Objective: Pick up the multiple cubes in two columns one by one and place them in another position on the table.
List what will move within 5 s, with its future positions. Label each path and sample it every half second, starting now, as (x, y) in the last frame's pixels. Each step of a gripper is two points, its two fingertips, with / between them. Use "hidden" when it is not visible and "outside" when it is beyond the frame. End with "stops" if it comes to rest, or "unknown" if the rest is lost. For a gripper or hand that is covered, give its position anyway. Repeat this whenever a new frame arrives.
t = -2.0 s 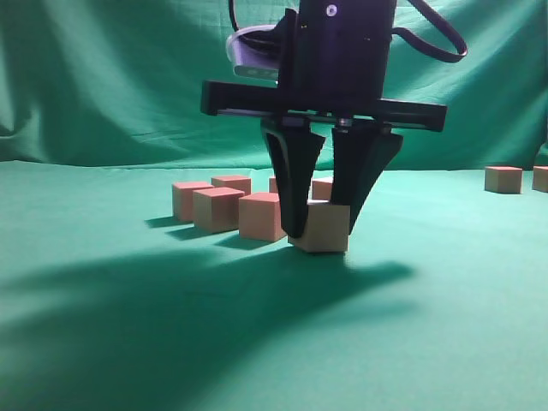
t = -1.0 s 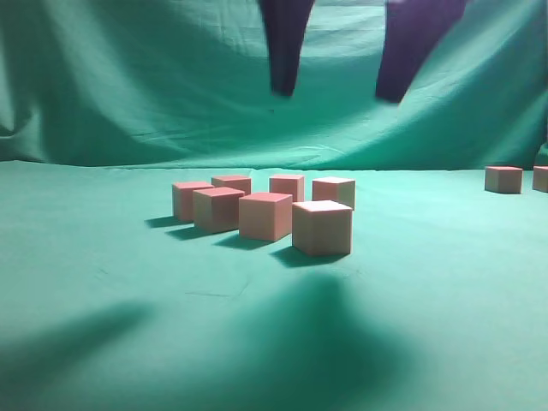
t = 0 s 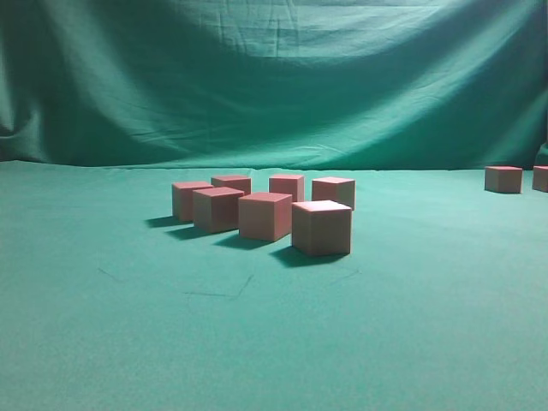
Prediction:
pink cube: hidden hidden hidden hidden hidden hidden hidden hidden (361, 102) (319, 188) (313, 235)
black robot gripper: outside outside outside outside outside outside outside outside (332, 127)/(394, 127) (296, 214)/(343, 209) (293, 262)/(337, 250)

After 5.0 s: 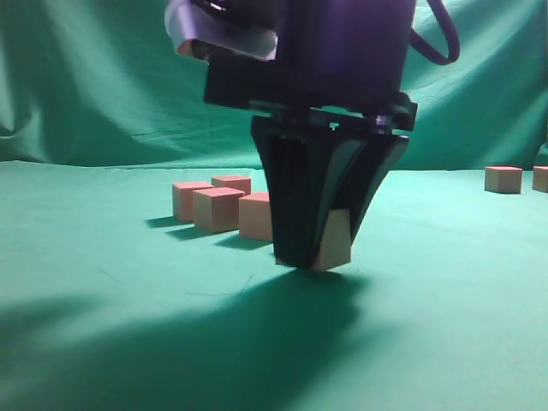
pink cube: (313, 239) (319, 243) (324, 246) (328, 249) stops
pink cube: (503, 180) (503, 180) (503, 180) (503, 180) (503, 180) (503, 180) (503, 180) (503, 180) (503, 180) (499, 170) (492, 155)
black robot gripper: (294, 265)/(337, 253) (295, 269)/(345, 251) (297, 272)/(353, 250) (293, 253)/(355, 231) (278, 137)/(341, 133) (311, 8)/(366, 5) outside outside (473, 155)/(521, 150) (472, 151)/(517, 147) (471, 144)/(510, 141)

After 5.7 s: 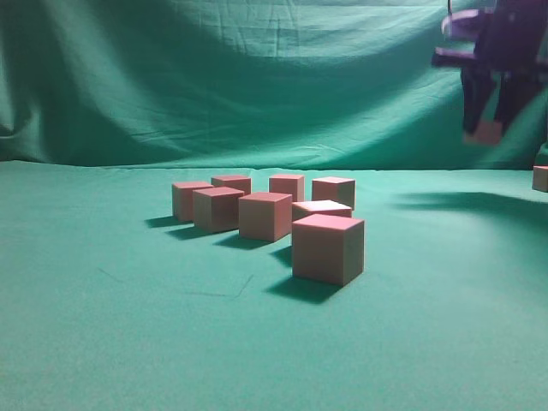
pink cube: (483, 132) hidden hidden (203, 6) (153, 128) (245, 152) (214, 151) (202, 162) (212, 195) (209, 225) (209, 247)
black robot gripper: (469, 134)/(500, 134) outside outside outside (133, 132)/(178, 128) (228, 157)/(264, 153) (198, 153)/(233, 152) (186, 164)/(222, 162) (197, 200)/(231, 194) (195, 233)/(227, 222) (195, 258)/(227, 244)

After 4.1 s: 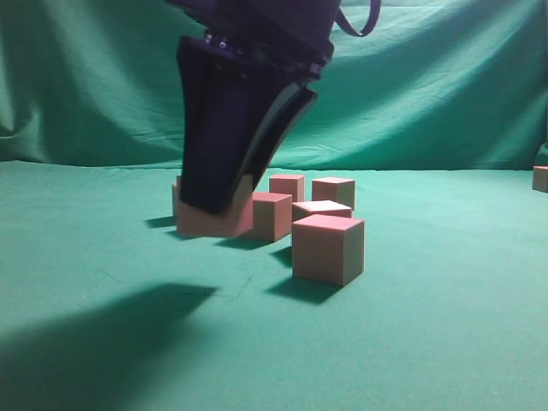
pink cube: (215, 205) (207, 231) (210, 253) (212, 254) (216, 256) stops
black robot gripper: (201, 212)/(234, 203) (193, 239)/(226, 228) (196, 264)/(228, 249) (199, 265)/(231, 251) (190, 255)/(242, 233) (175, 179)/(245, 168) outside (520, 23)/(546, 21) (522, 54)/(546, 52) (525, 110)/(546, 108) (529, 166)/(546, 164)

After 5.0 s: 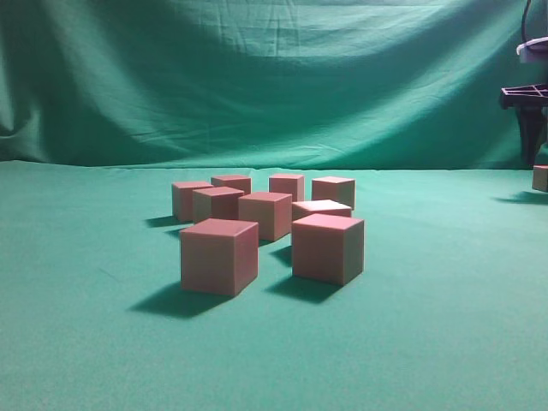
pink cube with dark smudge: (544, 179) (545, 179) (545, 179) hidden hidden hidden hidden hidden (133, 88) (115, 179) (126, 218)
black robot gripper: (529, 166)/(546, 164) (534, 174)/(546, 173) (539, 182)/(546, 182) outside outside outside outside outside (105, 91)/(166, 96) (85, 187)/(149, 187) (96, 228)/(158, 223)

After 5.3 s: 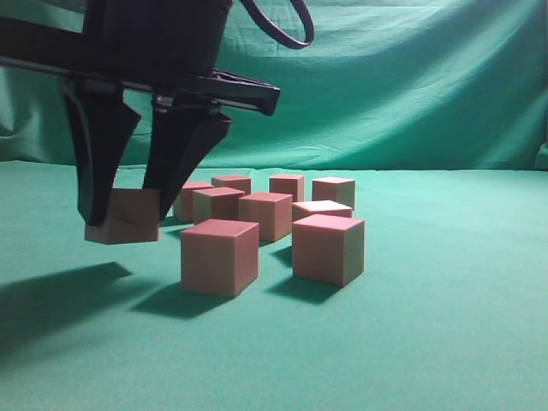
pink cube with dark smudge: (122, 216) (131, 230) (137, 241) (139, 245) stops
black robot gripper: (93, 225)/(154, 221) (101, 240)/(164, 234) (100, 233)/(173, 229) (69, 159)/(179, 166) outside outside outside outside outside outside outside

